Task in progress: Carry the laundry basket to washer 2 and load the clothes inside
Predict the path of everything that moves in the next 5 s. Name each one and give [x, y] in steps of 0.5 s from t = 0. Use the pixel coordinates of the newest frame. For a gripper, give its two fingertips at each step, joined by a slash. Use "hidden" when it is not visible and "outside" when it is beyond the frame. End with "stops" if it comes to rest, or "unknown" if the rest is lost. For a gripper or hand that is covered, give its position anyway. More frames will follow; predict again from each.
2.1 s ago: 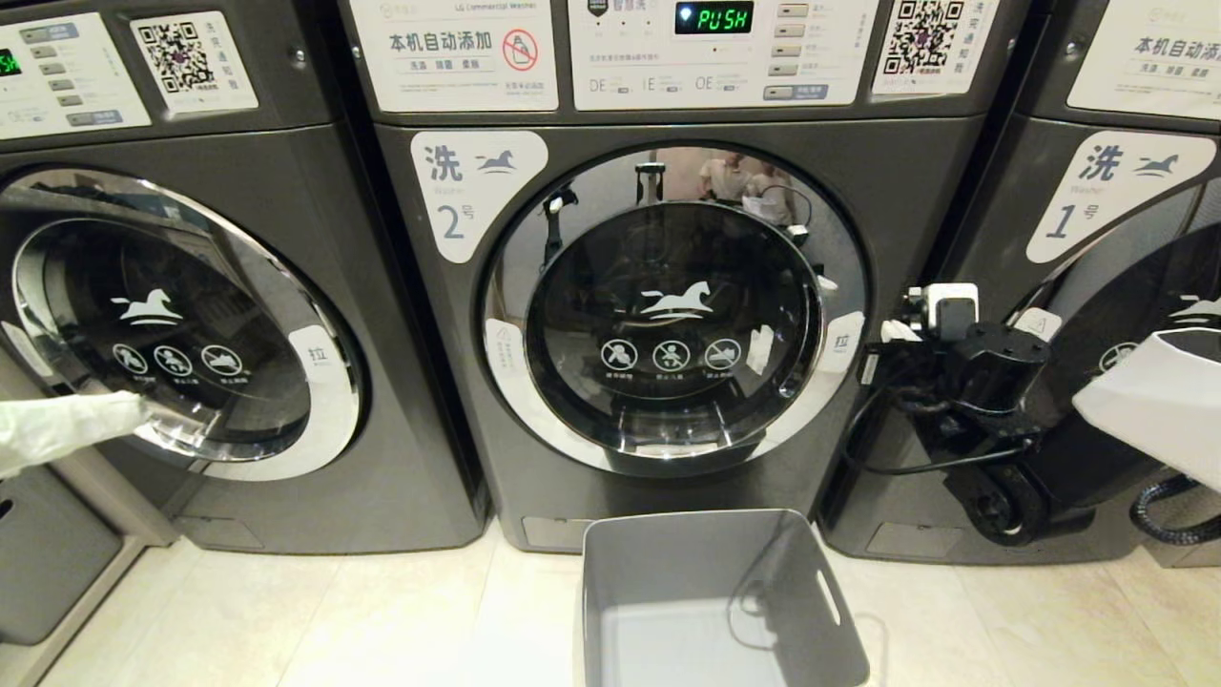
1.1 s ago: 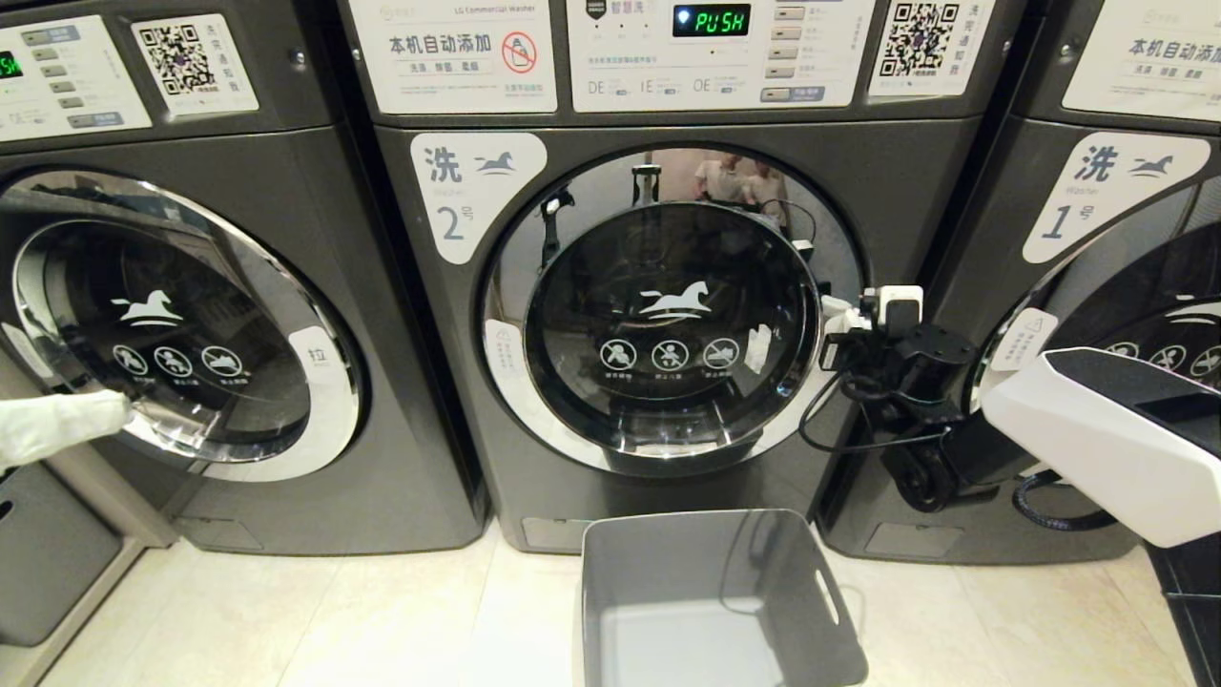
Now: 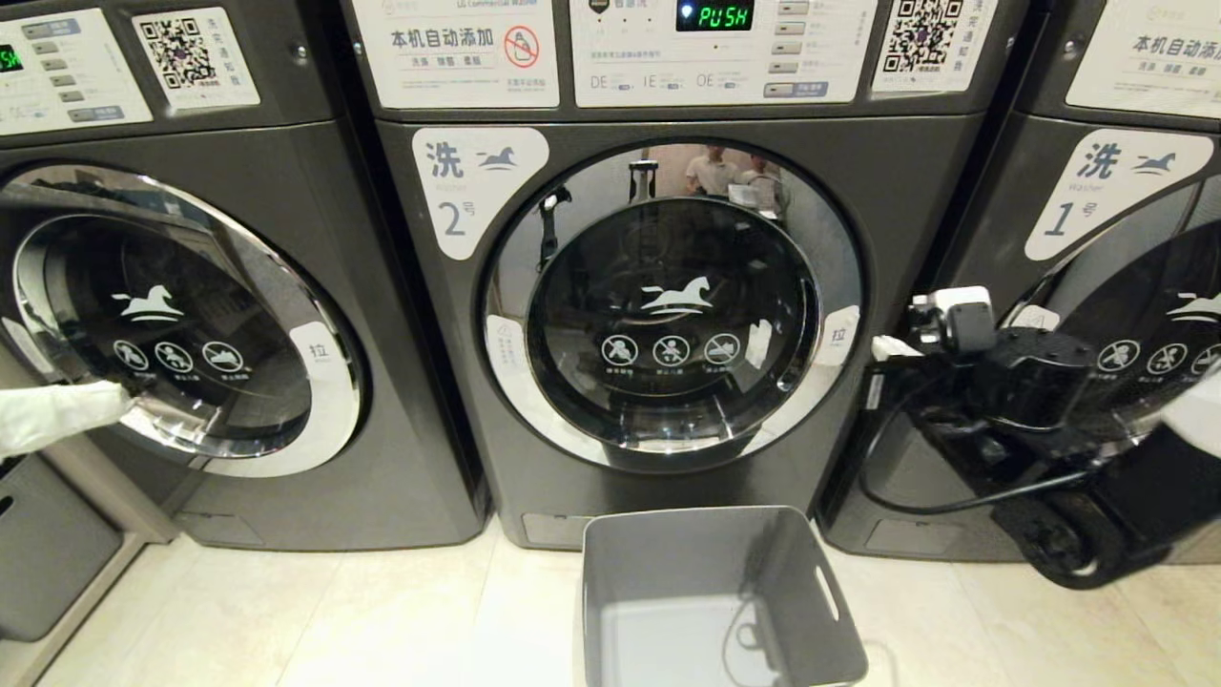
round glass washer door with chrome rim: [672, 309] [672, 309] [672, 309] [672, 309] [672, 309] [672, 309] [672, 309] [672, 309] [621, 310] [566, 311] [497, 312]
robot's left gripper: [135, 390]/[139, 389] [147, 432]/[151, 430] [94, 501]/[99, 500] outside outside outside outside stops
robot's right gripper: [883, 341]/[886, 340] [1021, 470]/[1025, 470] [1199, 524]/[1204, 524] outside outside outside stops

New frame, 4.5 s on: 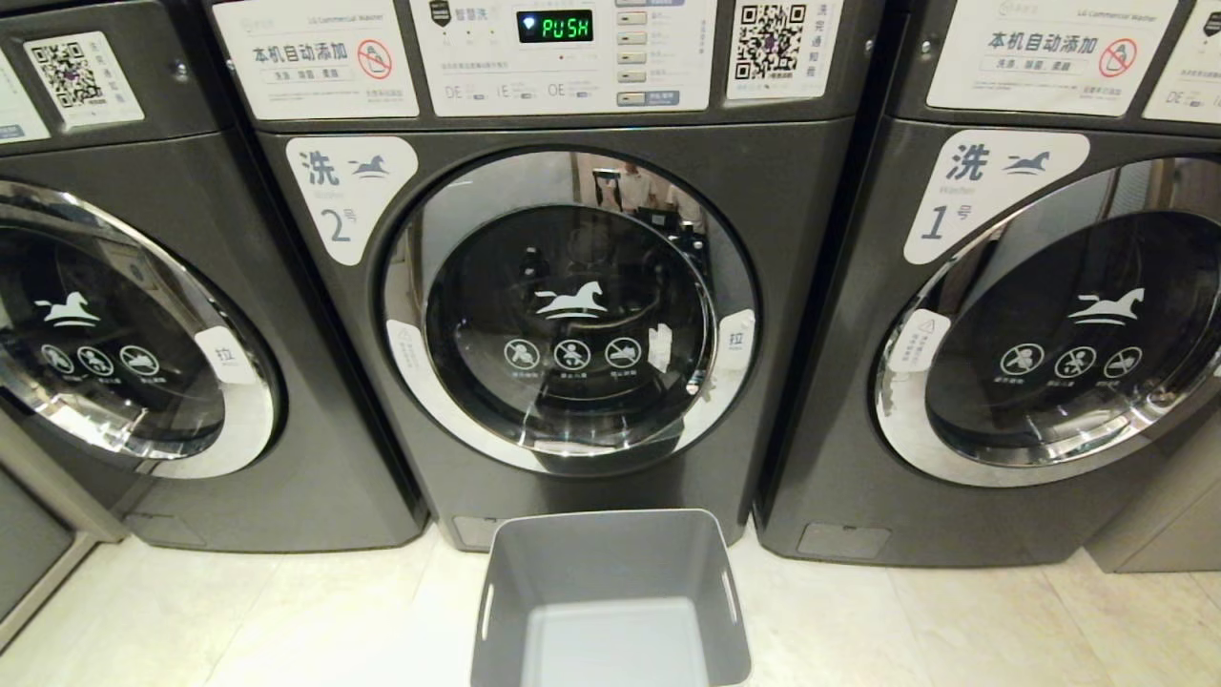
round glass washer door with chrome rim: [570, 311] [501, 312] [432, 313] [385, 314] [351, 314] [334, 315] [334, 315] [333, 316] [313, 334] [286, 361] [286, 361]

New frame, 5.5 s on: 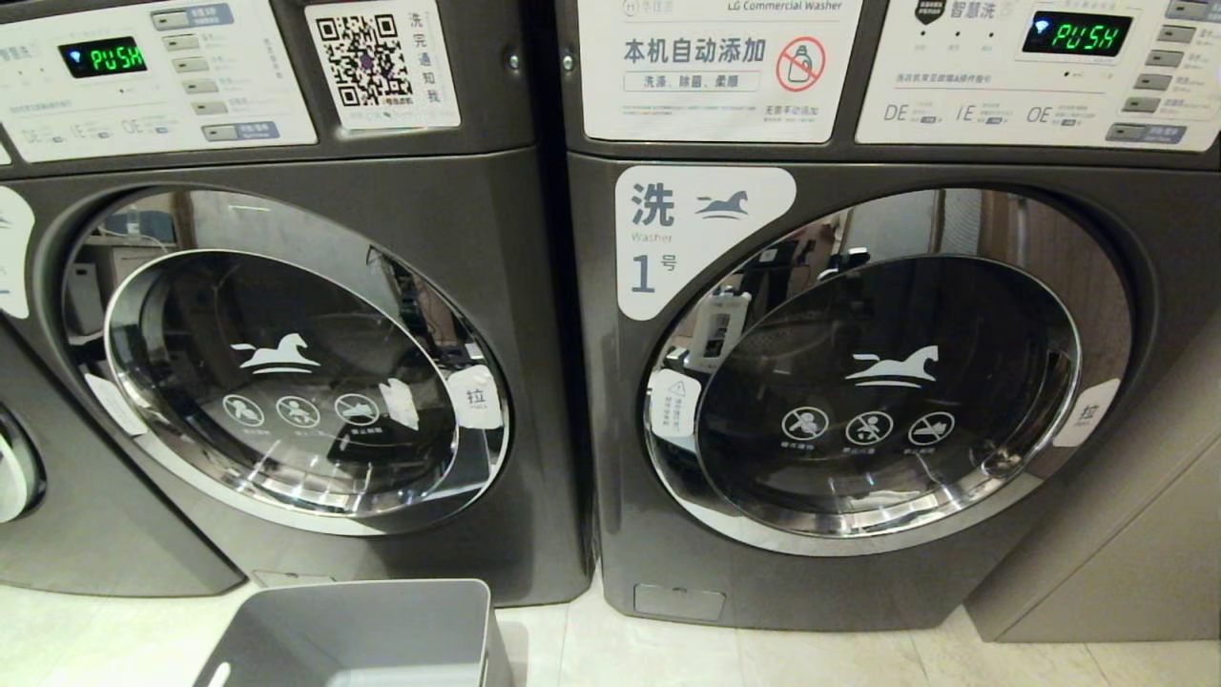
robot's left gripper: outside outside outside [75, 5]/[79, 4] [112, 48]/[116, 47] [133, 50]/[137, 49] [153, 53]/[156, 52] [175, 72]/[179, 71] [183, 61]/[187, 60] [196, 77]/[199, 76] [197, 80]/[200, 79]

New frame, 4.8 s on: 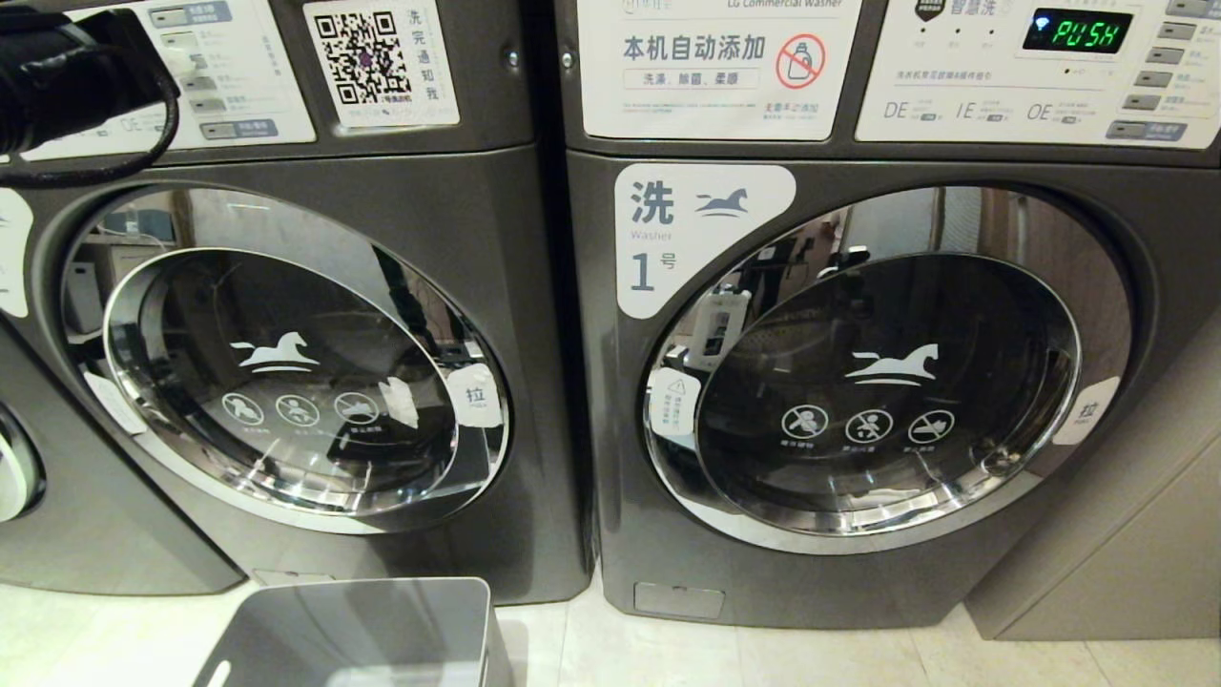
robot's left gripper: [197, 79]/[200, 79] [189, 76]/[193, 75] [143, 87]/[147, 86] [171, 114]/[174, 114] [194, 133]/[198, 132] [210, 146]/[213, 145] [221, 134]/[225, 134] [233, 144]/[236, 143] [238, 138]/[241, 138] [238, 157]/[242, 156] [223, 150]/[227, 150]

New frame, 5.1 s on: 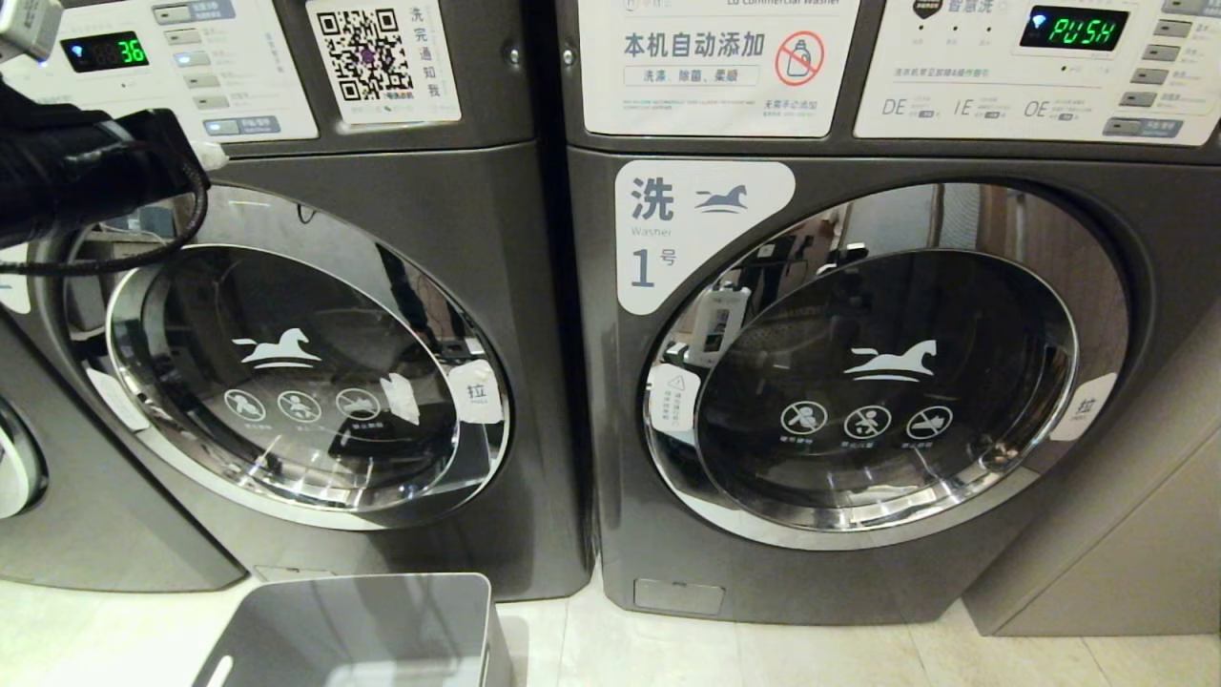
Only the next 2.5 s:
robot's left gripper: [220, 160]/[224, 159] [178, 268]/[182, 267] [122, 553]/[127, 553] outside outside outside

